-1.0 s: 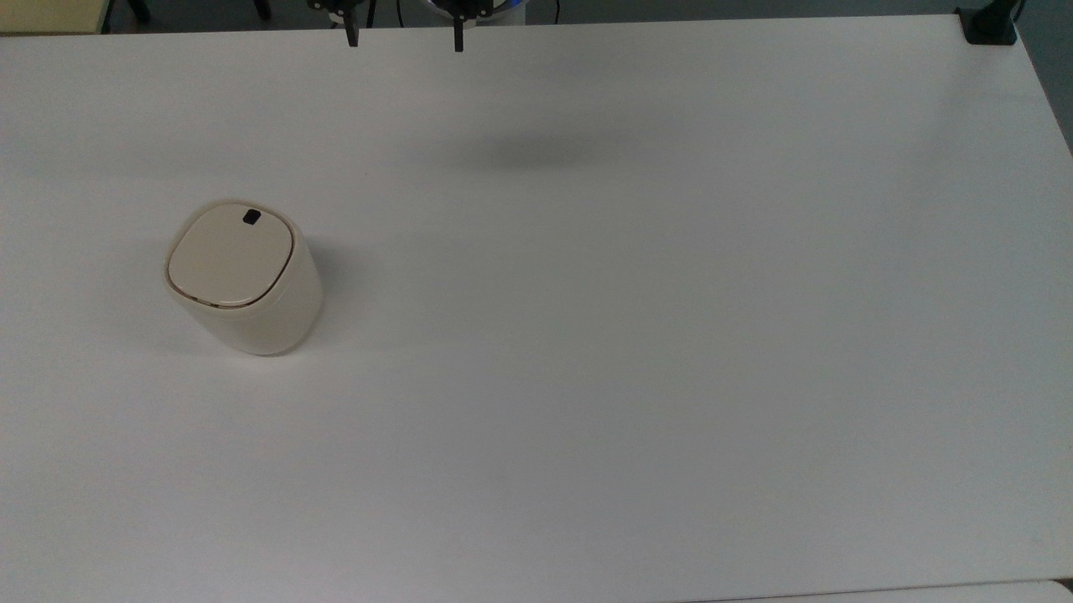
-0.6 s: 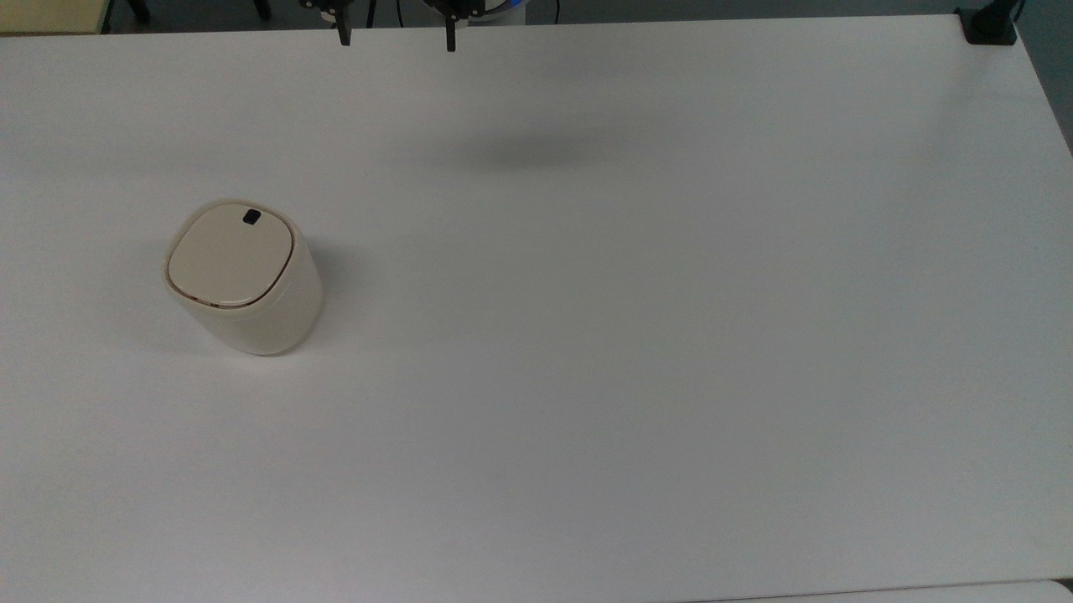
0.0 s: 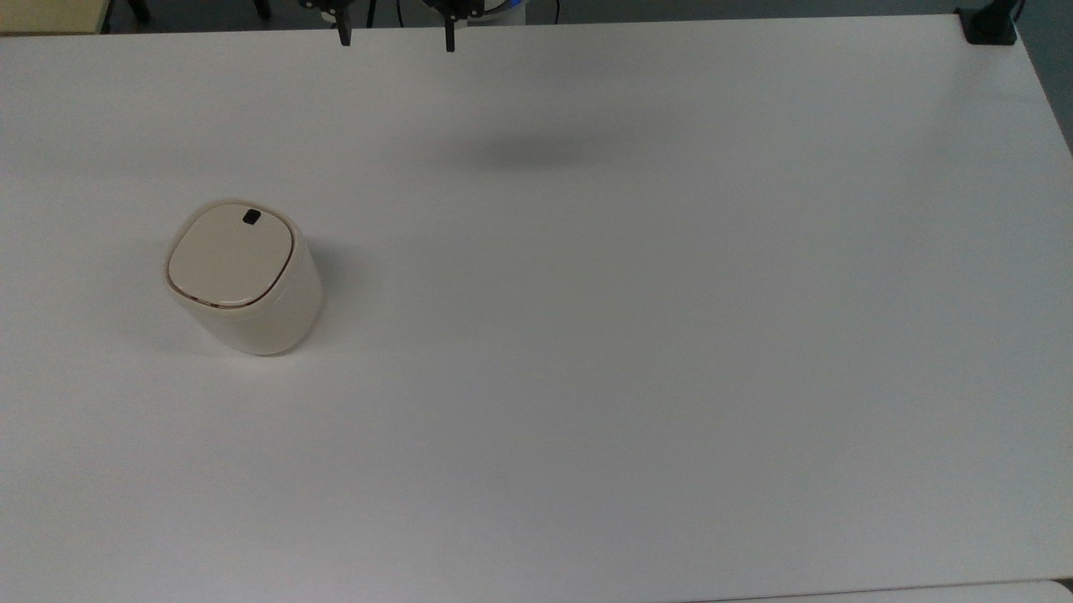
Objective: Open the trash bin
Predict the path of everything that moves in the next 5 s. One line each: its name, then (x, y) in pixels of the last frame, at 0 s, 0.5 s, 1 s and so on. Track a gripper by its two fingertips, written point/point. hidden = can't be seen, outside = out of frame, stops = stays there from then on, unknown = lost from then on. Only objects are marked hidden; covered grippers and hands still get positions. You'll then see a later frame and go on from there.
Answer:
beige trash bin lid: (230, 255) (230, 255) (230, 255) (230, 255) (230, 255) (230, 255) (230, 255) (222, 259) (191, 266) stops
gripper: (354, 45)/(447, 51) (385, 57)/(419, 59) (401, 58)/(402, 58) (322, 91)/(323, 91) (237, 177)/(237, 177) (238, 225)/(239, 225) (239, 227)/(240, 227) (235, 225)/(236, 225) (321, 163)/(322, 163) (401, 78)/(404, 78) (394, 66)/(438, 69)

